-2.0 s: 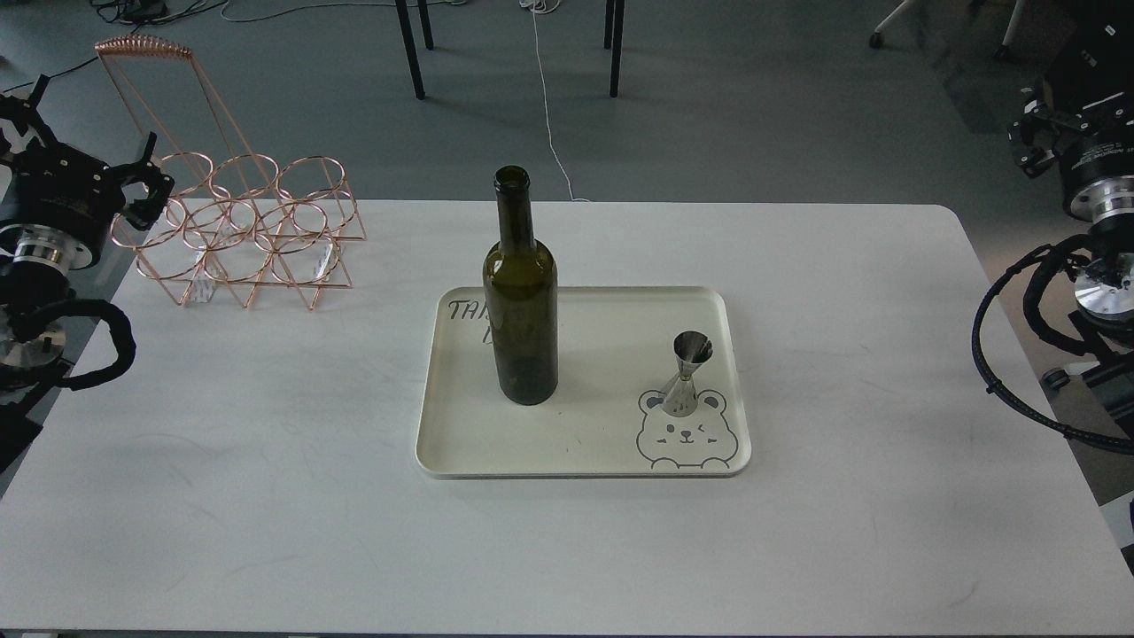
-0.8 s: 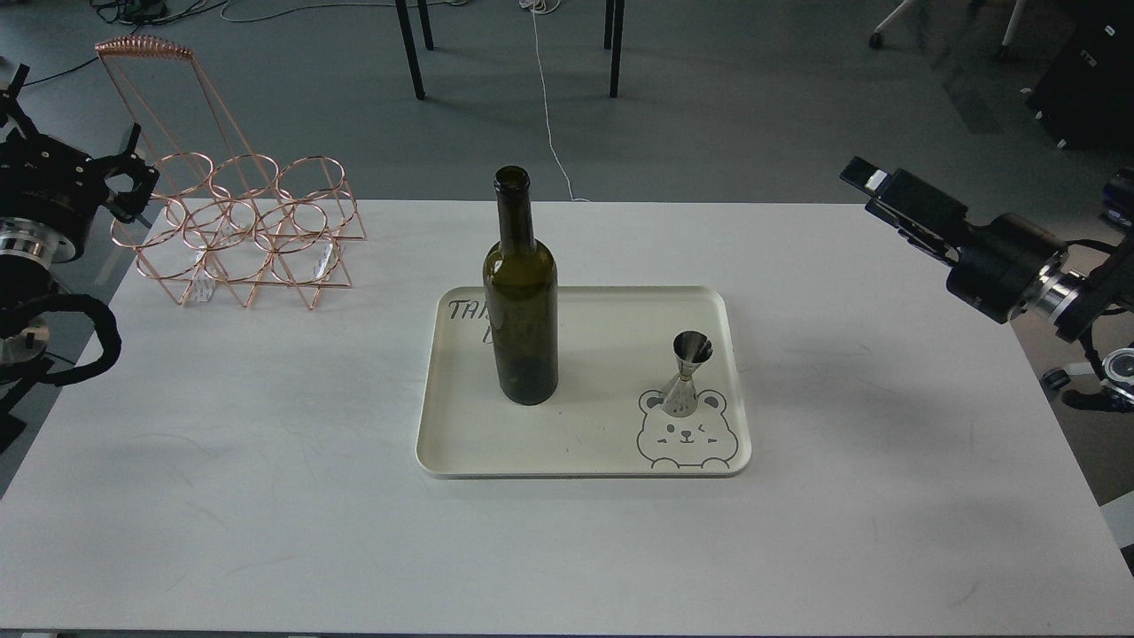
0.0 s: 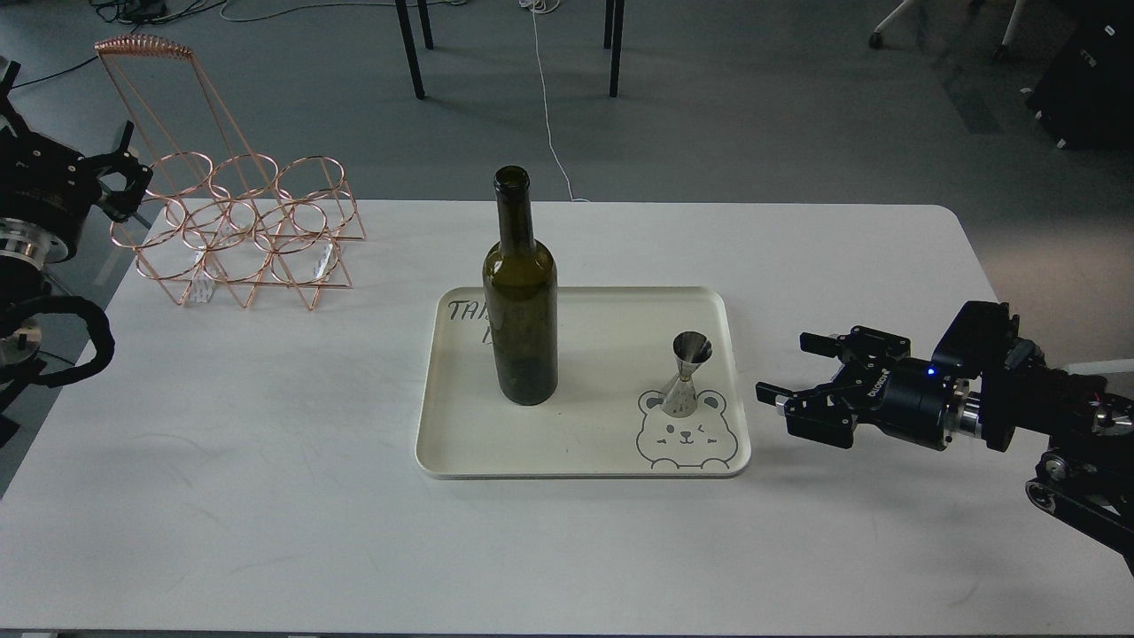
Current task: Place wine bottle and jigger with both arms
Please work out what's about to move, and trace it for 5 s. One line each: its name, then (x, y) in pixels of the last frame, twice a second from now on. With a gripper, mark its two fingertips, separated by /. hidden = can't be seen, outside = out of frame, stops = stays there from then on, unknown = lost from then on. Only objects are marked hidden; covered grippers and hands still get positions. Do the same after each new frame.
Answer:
steel jigger: (686, 374) (686, 374) (686, 375) (687, 375) (725, 352) (842, 296) (937, 330) (906, 342) (907, 350) stops
robot's left gripper: (13, 72)/(117, 121) (11, 80)/(115, 128) (2, 80)/(108, 128) (1, 80)/(107, 128) (0, 79)/(106, 127) outside/(99, 118) outside/(103, 118) outside/(98, 115) outside/(88, 112) outside/(87, 102) outside/(85, 106)
robot's right gripper: (752, 391)/(789, 349) (685, 393)/(714, 357) (666, 378)/(686, 352) (662, 372)/(665, 369) (683, 334)/(685, 332) (831, 246)/(833, 244) (916, 290)/(920, 289) (883, 306)/(892, 304) (878, 321)/(907, 313) (889, 359)/(944, 341) (1033, 244)/(1096, 246)

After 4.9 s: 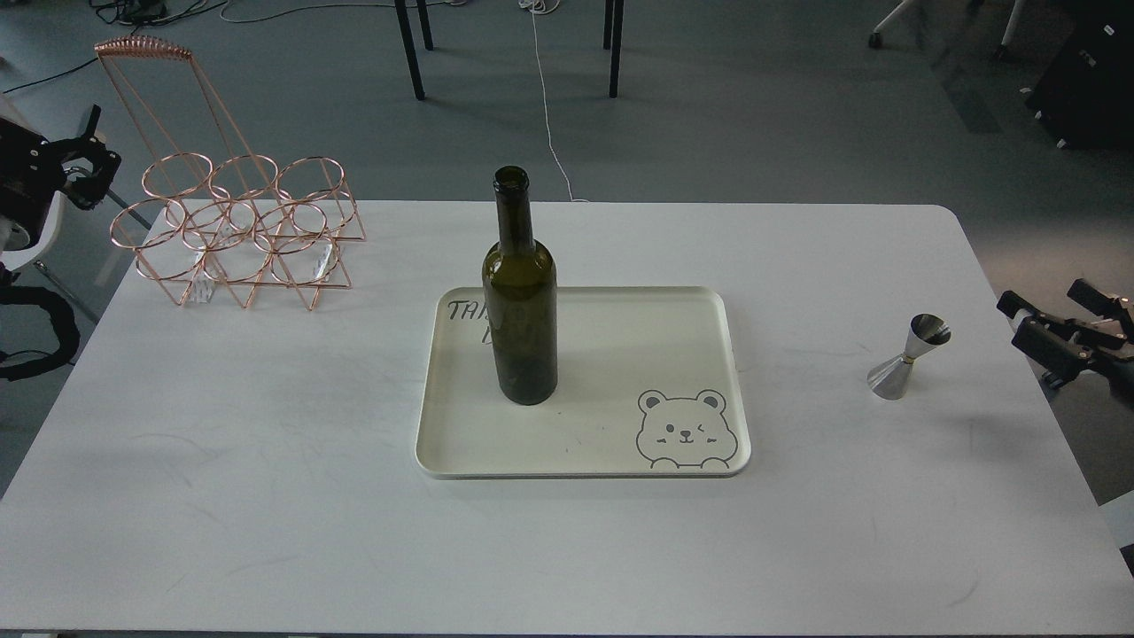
dark green wine bottle: (521, 301) (521, 301) (521, 301) (521, 301) (521, 301) (521, 301) (521, 301) (521, 301) (502, 264) (375, 139) (303, 118)
robot's left gripper: outside/(84, 104) outside/(92, 102) (4, 21)/(113, 82) (208, 20)/(257, 114) (459, 215)/(421, 197) (518, 263)/(469, 214) (534, 234)/(490, 192) (556, 217)/(532, 194) (530, 181)/(524, 176) (377, 36)/(370, 30) outside
robot's right gripper: (1003, 300)/(1069, 289) (1078, 41)/(1083, 100) outside/(1072, 49) outside/(1086, 59) outside/(1085, 54) outside/(1083, 50) outside/(1083, 50) outside/(1082, 52) outside/(1087, 48) outside/(1097, 41) outside/(1099, 30)

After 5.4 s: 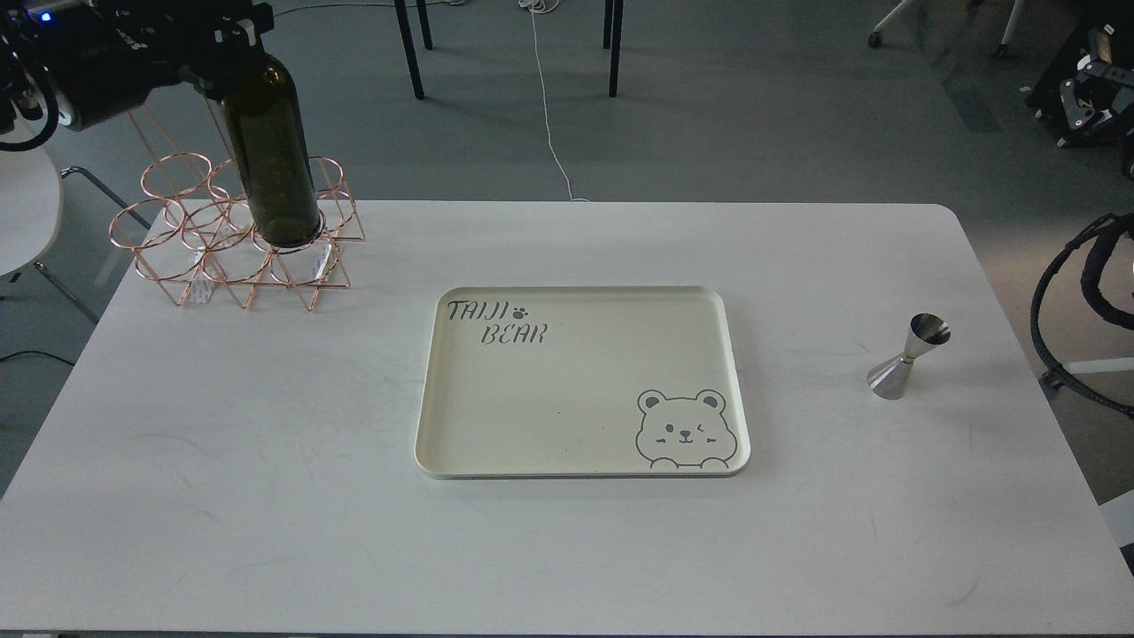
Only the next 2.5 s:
dark green wine bottle: (266, 129) (270, 159) (279, 183) (277, 194) stops
robot's left gripper: (261, 1)/outside (269, 59)/(261, 54) (284, 92)/(255, 77) (293, 85)/(229, 62) outside outside/(62, 29)
robot's right gripper: outside/(1101, 27) outside/(1101, 24) outside/(1099, 24) outside/(1100, 23) outside/(1132, 23) outside

